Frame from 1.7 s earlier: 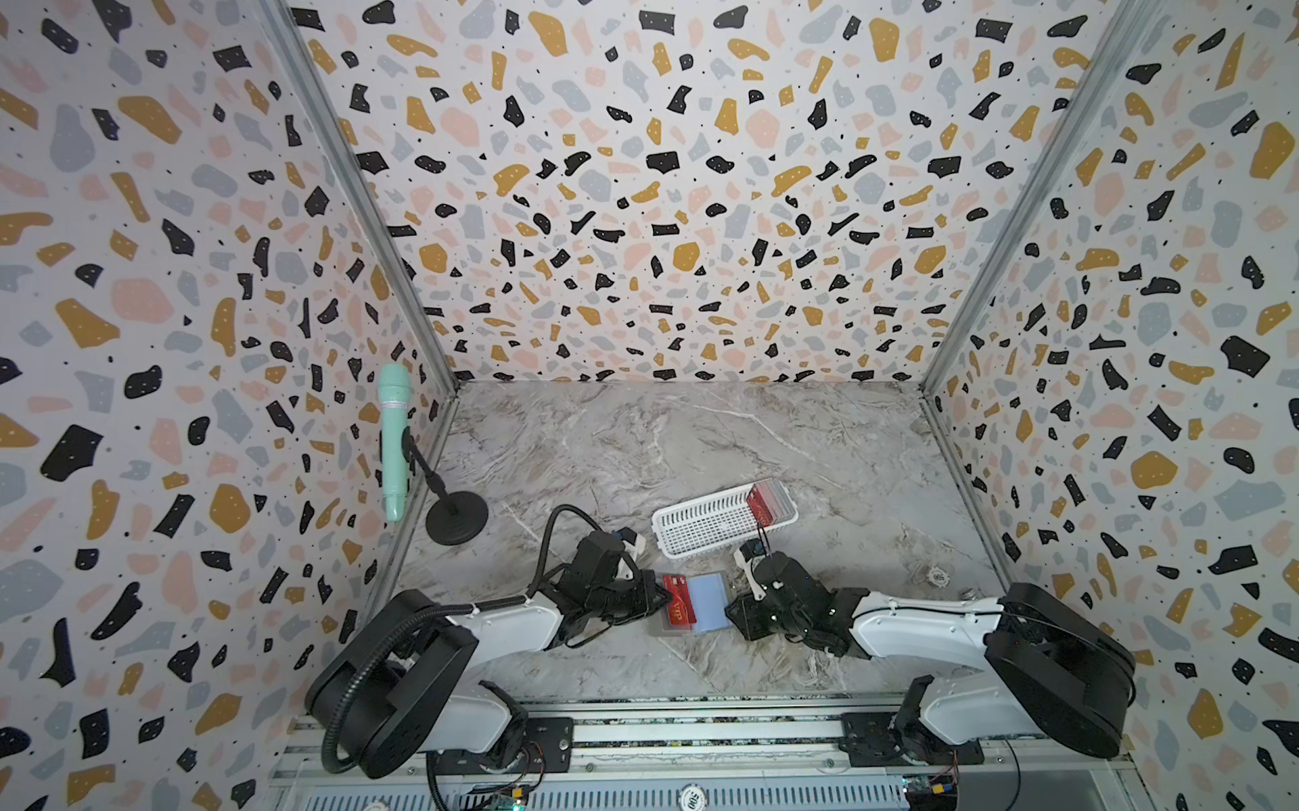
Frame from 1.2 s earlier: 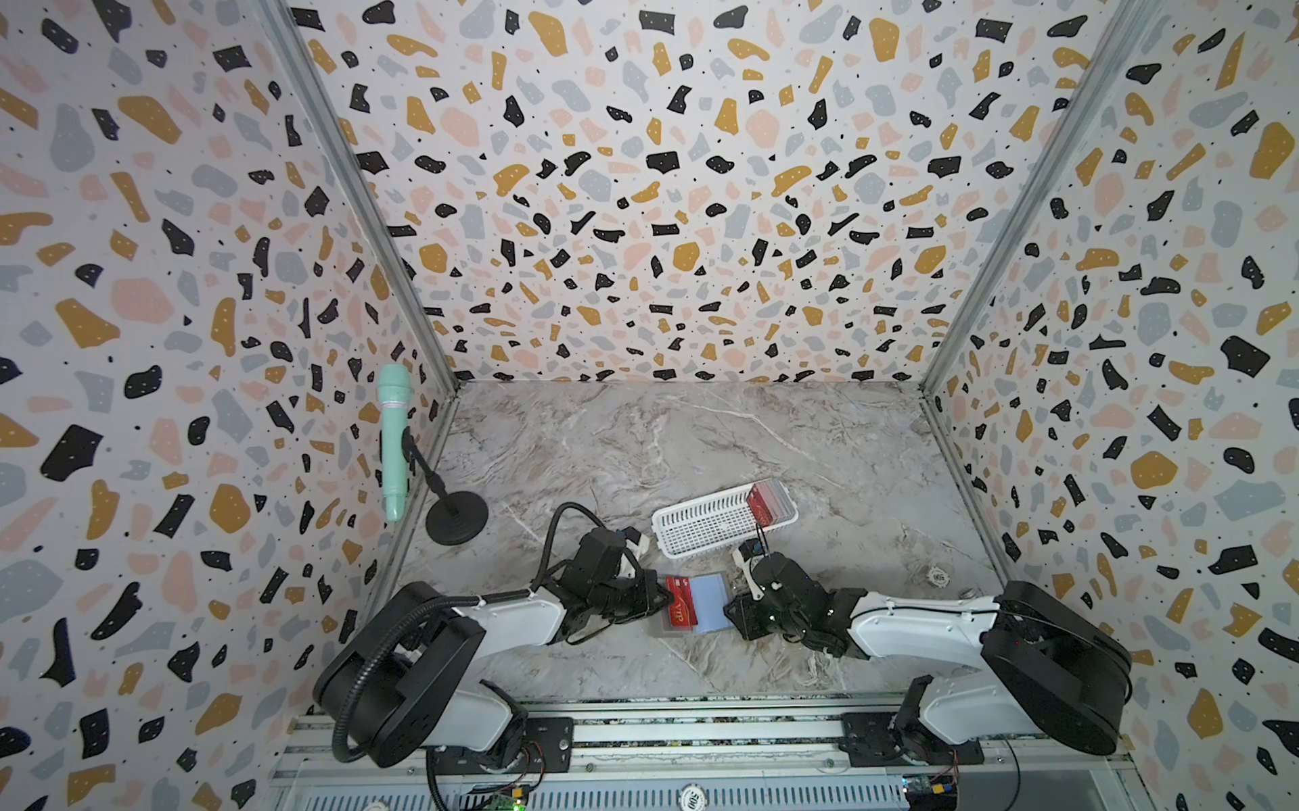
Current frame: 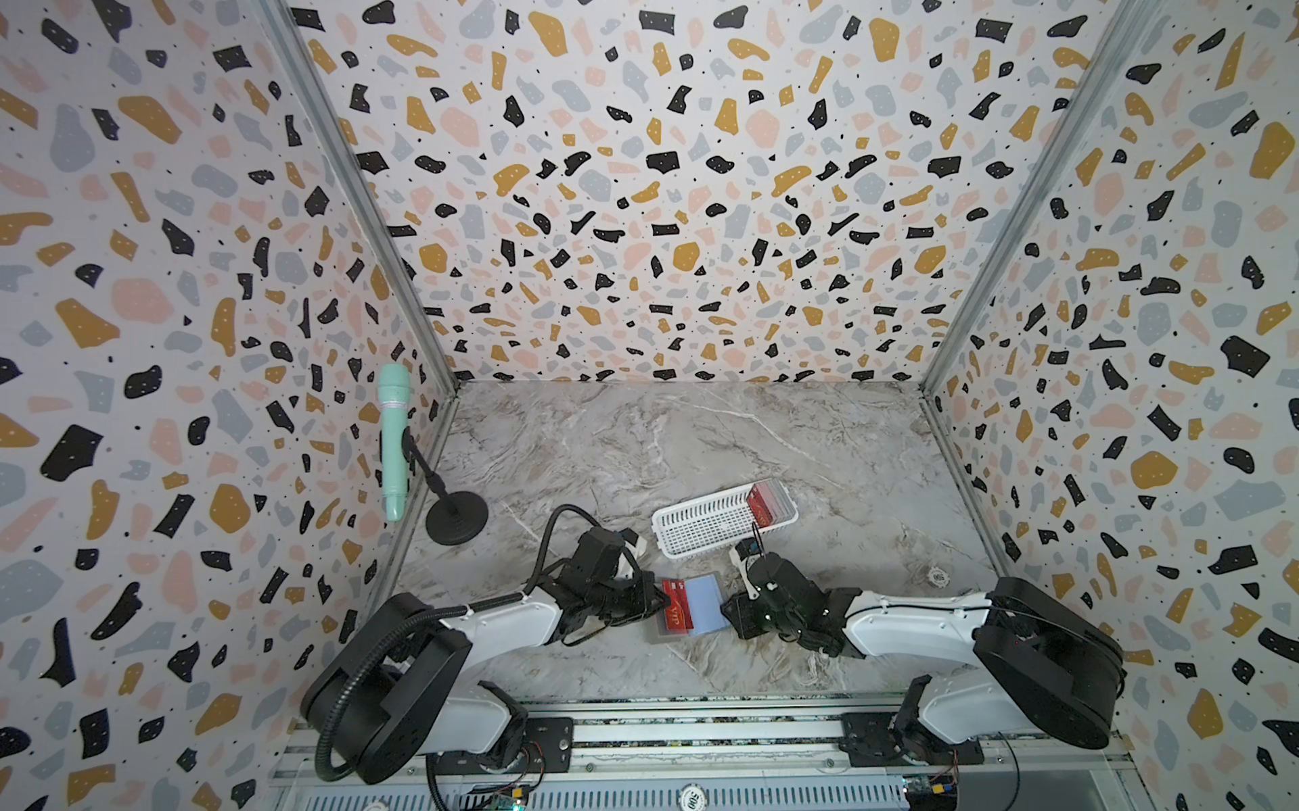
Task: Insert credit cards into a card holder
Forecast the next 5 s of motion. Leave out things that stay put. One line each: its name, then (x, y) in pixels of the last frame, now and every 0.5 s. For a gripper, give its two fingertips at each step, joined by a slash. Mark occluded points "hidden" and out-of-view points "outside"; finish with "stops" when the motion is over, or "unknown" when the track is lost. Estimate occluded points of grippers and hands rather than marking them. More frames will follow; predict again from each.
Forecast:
left gripper: (668, 596)/(666, 604) (668, 598)/(666, 606) (669, 599)/(667, 606) (671, 599)/(669, 606) (674, 600)/(671, 606) (673, 598)/(670, 605) (672, 596)/(668, 604) (680, 597)/(675, 605) (691, 600)/(687, 608) stops

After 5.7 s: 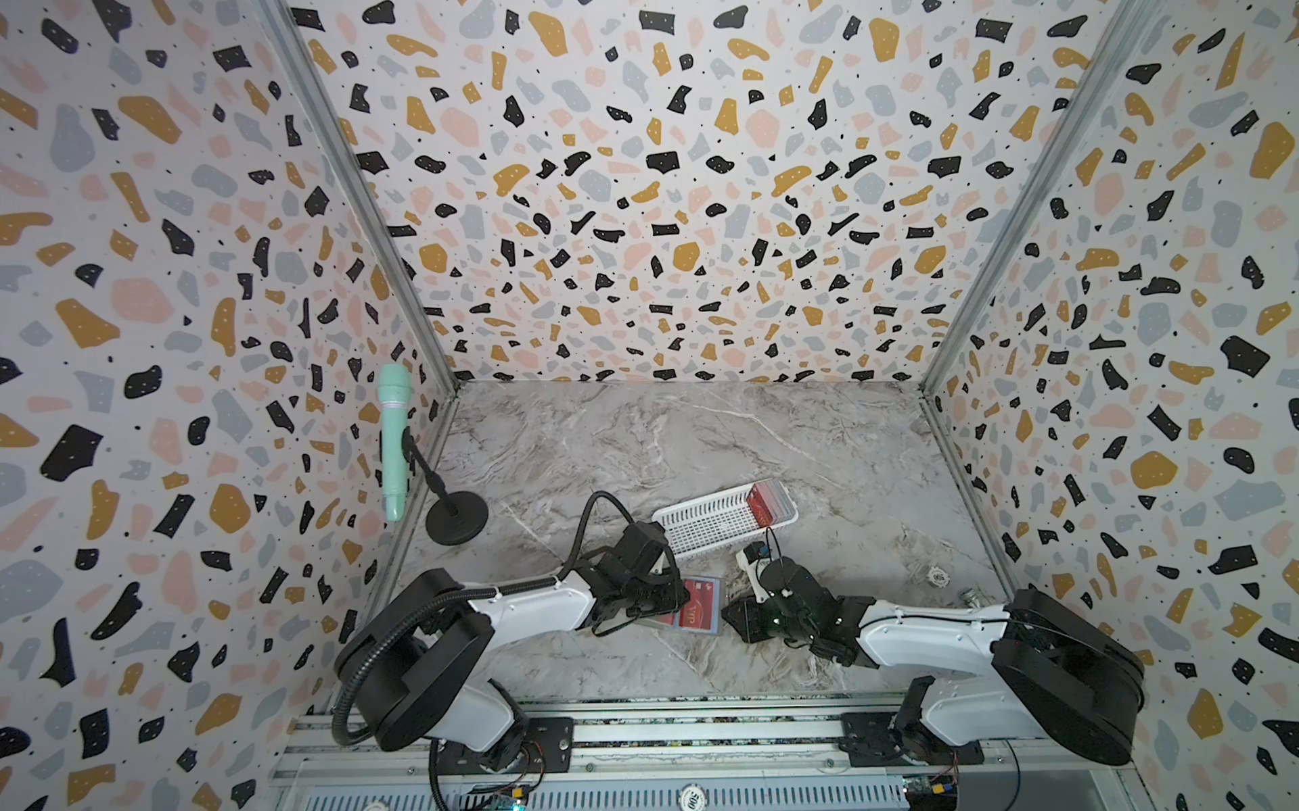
red credit card: (696, 604) (696, 603) (696, 603) (691, 601) (666, 598) stops
left gripper: (688, 594)/(682, 606) (685, 594)/(680, 608) (682, 594)/(679, 609) (678, 588)/(675, 604) (668, 560)/(662, 570) (652, 551)/(647, 562) (680, 529)/(674, 539) (725, 512)/(719, 522) (746, 511)/(740, 520) stops
right gripper: (721, 610)/(725, 618) (714, 611)/(719, 618) (708, 612)/(714, 618) (700, 610)/(706, 617) (678, 600)/(682, 608) (656, 596)/(662, 604) (723, 527)/(729, 535) (746, 508)/(752, 521) (755, 501)/(761, 515) stops

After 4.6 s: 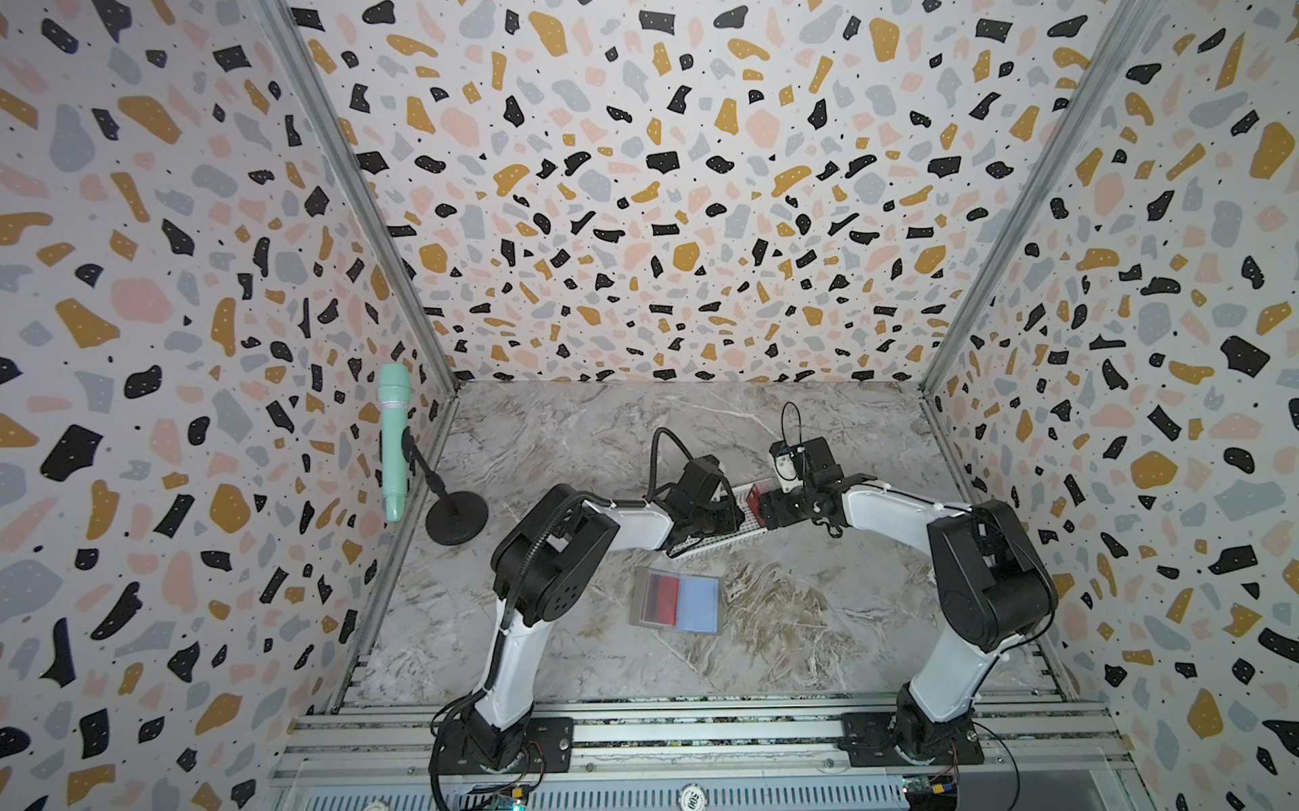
left gripper: (747, 513)/(741, 521) (751, 509)/(745, 519) (757, 507)/(751, 517) (759, 507)/(753, 517) (759, 507)/(753, 517) (759, 507)/(753, 517) (759, 507)/(753, 517) (761, 492)/(756, 502) (755, 490)/(749, 499) stops
right gripper: (759, 501)/(765, 515) (763, 497)/(769, 513) (765, 497)/(769, 513) (765, 491)/(773, 509) (767, 489)/(773, 509) (765, 493)/(771, 512) (763, 497)/(769, 515) (772, 488)/(776, 507) (785, 483)/(800, 508) (778, 487)/(788, 504) (774, 491)/(782, 503)

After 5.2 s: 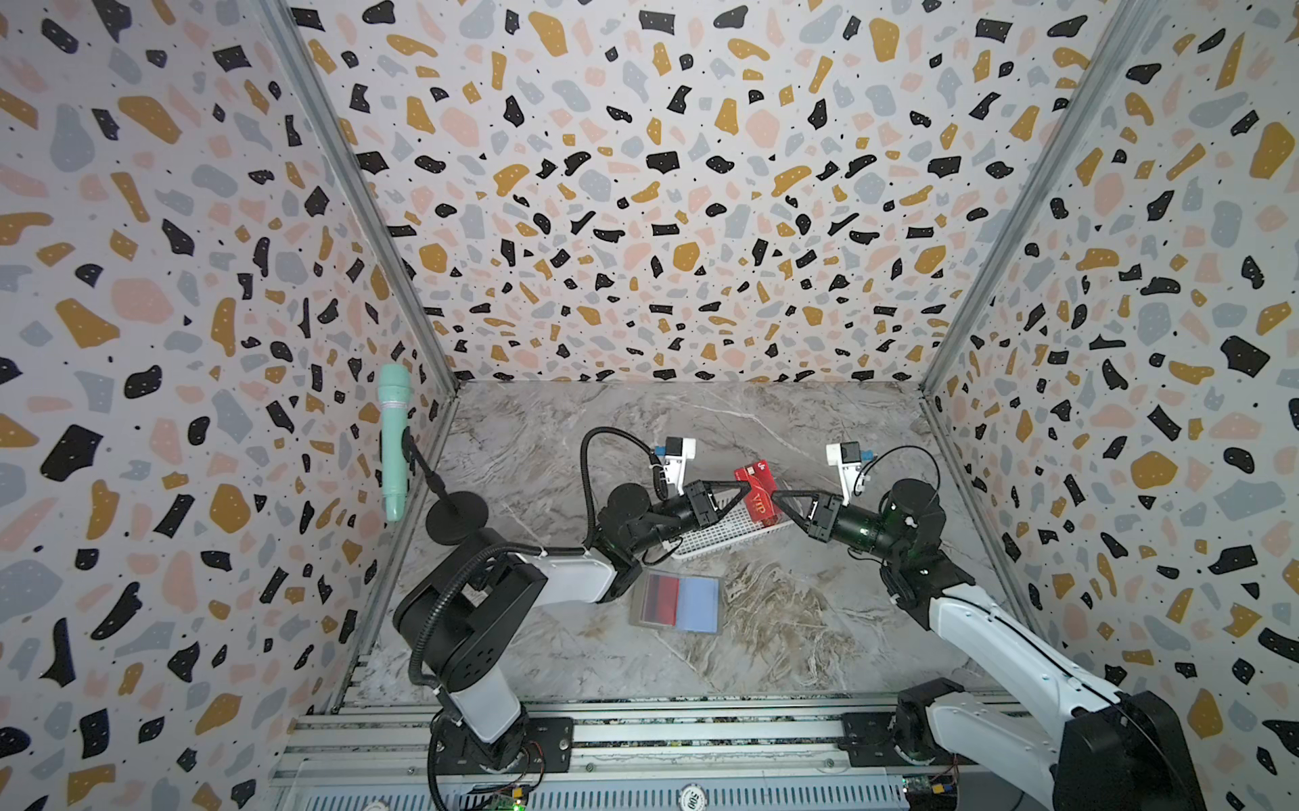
red credit card: (757, 491) (730, 509) (703, 528) (680, 549) (676, 573) (676, 588) stops
left gripper: (749, 485)/(745, 493) (722, 503)/(719, 510) (695, 521)/(693, 527) (673, 540)/(671, 547) (670, 563)/(668, 571) (670, 577)/(668, 586) stops
right gripper: (773, 493)/(781, 503) (754, 529)/(761, 539) (734, 565)/(741, 575) (723, 590)/(728, 600) (728, 581)/(732, 591) (724, 587)/(728, 596) stops

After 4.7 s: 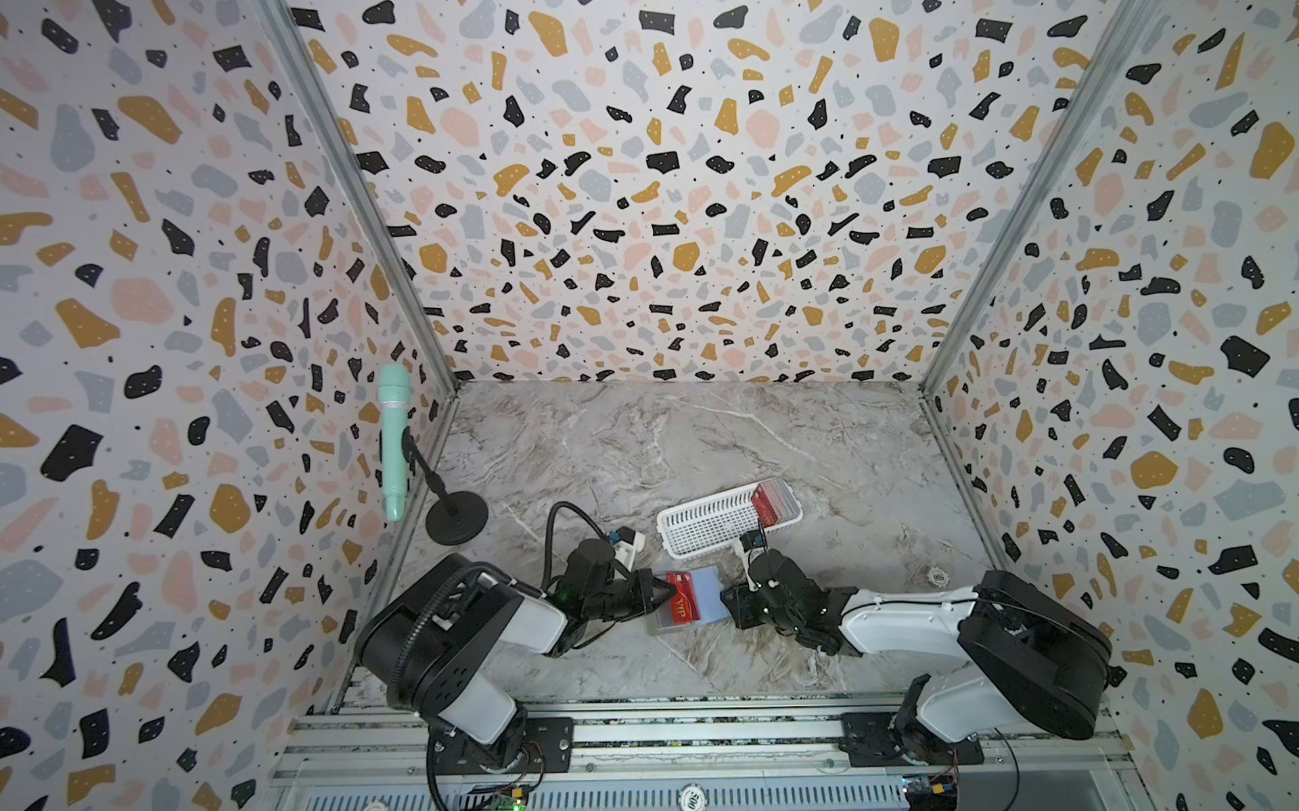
left gripper: (676, 586)/(674, 594) (674, 586)/(672, 594) (668, 582)/(664, 592) (666, 584)/(662, 594) (673, 586)/(669, 595) (682, 588)/(678, 596) (693, 590)/(688, 598) (704, 594)/(698, 602) (697, 594)/(693, 602) stops

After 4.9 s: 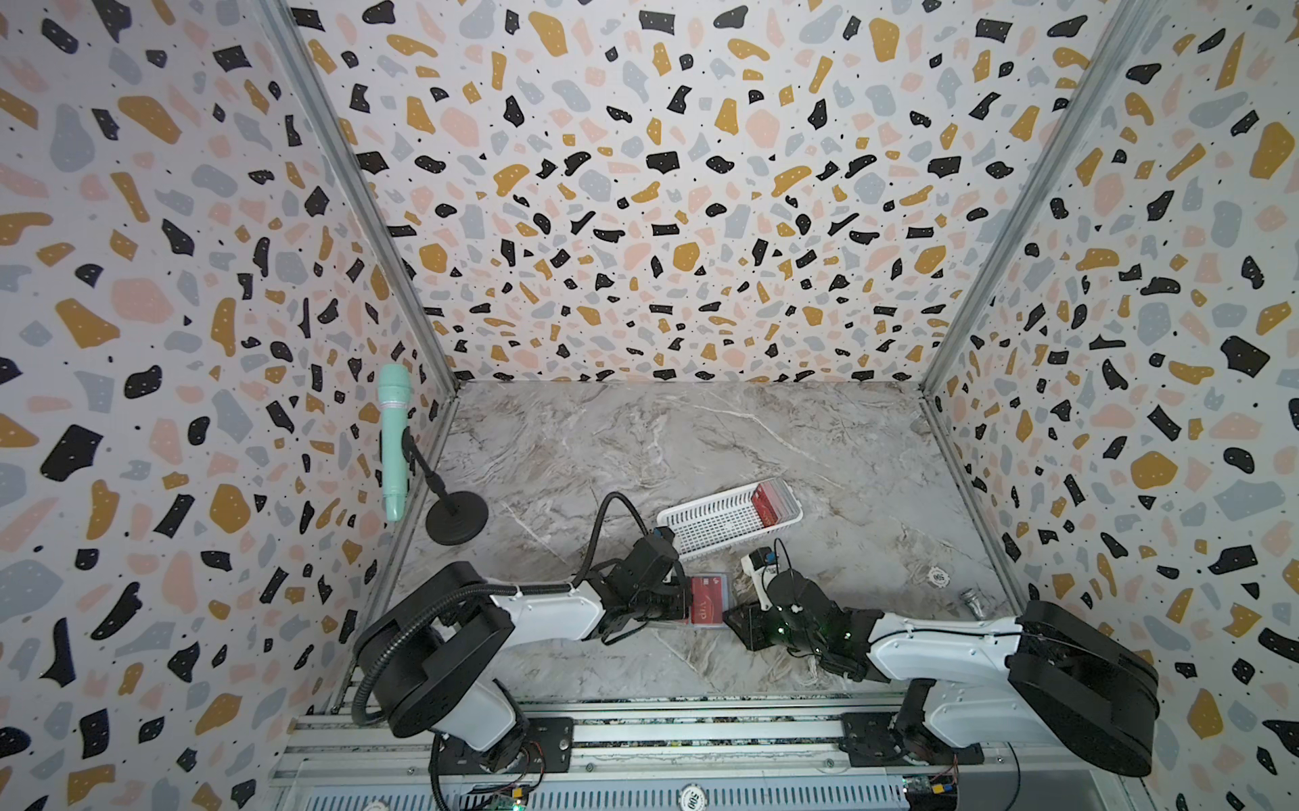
card holder with clear sleeves: (684, 598) (685, 598) (686, 598) (700, 593) (719, 587) (735, 585) stops
red credit card: (704, 598) (706, 598) (706, 598) (717, 590) (733, 583) (748, 584) (738, 586) (727, 586) stops
left gripper: (692, 594)/(688, 610) (692, 594)/(688, 612) (692, 594)/(688, 612) (706, 586)/(700, 601) (721, 576)/(712, 589) (721, 568)/(712, 581) (710, 570)/(702, 581) (701, 569)/(694, 581) (707, 559)/(701, 571) (740, 523)/(734, 534) (752, 515)/(746, 525)
right gripper: (723, 612)/(729, 620) (718, 611)/(724, 619) (714, 610)/(721, 618) (725, 600)/(731, 610) (743, 591)/(749, 601) (760, 591)/(765, 600) (744, 591)/(749, 600) (718, 589)/(724, 599) (725, 566)/(732, 576) (761, 515)/(767, 528) (763, 498)/(769, 514)

